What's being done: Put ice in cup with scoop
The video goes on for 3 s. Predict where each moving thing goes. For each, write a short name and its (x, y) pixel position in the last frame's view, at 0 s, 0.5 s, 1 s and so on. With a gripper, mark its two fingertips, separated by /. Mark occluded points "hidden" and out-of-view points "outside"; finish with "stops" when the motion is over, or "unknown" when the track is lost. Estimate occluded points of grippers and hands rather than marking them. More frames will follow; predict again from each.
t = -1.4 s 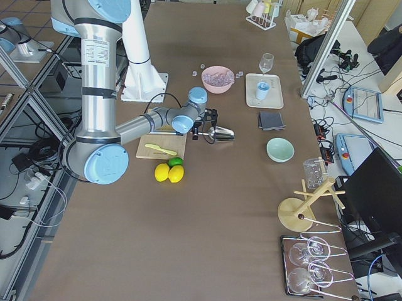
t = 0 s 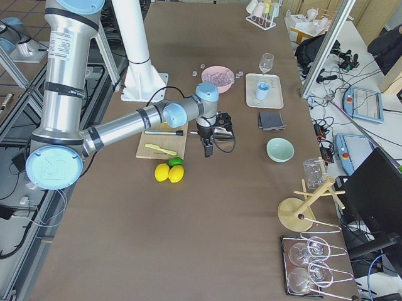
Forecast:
robot's right gripper: (203, 142)/(207, 157) (200, 189)/(202, 210) (198, 203)/(198, 225) (202, 193)/(201, 216) (202, 197)/(201, 219) stops

